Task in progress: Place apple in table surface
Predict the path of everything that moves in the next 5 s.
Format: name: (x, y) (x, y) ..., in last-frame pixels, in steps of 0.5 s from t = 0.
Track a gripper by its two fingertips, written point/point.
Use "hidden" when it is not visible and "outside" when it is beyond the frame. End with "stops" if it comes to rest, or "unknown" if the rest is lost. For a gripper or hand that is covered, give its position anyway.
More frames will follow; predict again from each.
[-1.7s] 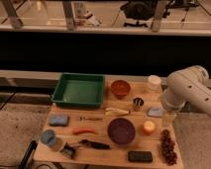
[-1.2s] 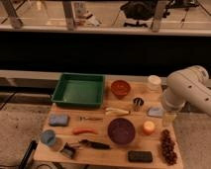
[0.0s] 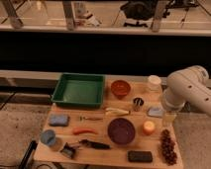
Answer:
robot's right gripper: (165, 123)/(159, 99) (165, 123)/(159, 99) (165, 123)/(159, 99) (165, 123)/(159, 99) (165, 123)/(159, 99) (165, 123)/(159, 99) (165, 123)/(159, 99) (165, 123)/(159, 99) (165, 123)/(159, 99) (166, 126)/(159, 102) (168, 132)/(161, 107)

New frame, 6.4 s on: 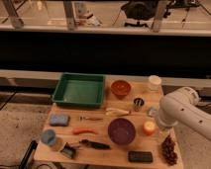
red-yellow apple: (149, 128) (149, 128) (149, 128) (149, 128) (149, 128) (149, 128) (149, 128) (151, 125) (152, 122) stops
robot's right gripper: (160, 139)/(152, 114) (158, 140)/(151, 116) (155, 139)/(147, 116) (153, 137)/(146, 114) (151, 137)/(144, 115) (149, 135)/(143, 119) (148, 129)/(146, 124) (148, 124)/(148, 122) (150, 119)/(150, 118) stops

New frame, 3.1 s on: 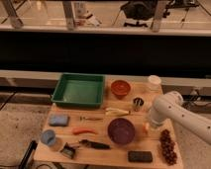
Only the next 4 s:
red-yellow apple: (150, 128) (152, 125) (152, 121) (153, 119) (152, 121) (152, 125) (152, 127) stops
robot's right gripper: (148, 127)/(147, 125) (149, 123)/(148, 121) (151, 118)/(150, 117) (150, 117)/(150, 116) (150, 119)/(149, 117) (150, 122)/(149, 120) (149, 124)/(148, 123) (149, 129)/(146, 121) (151, 135)/(144, 115)

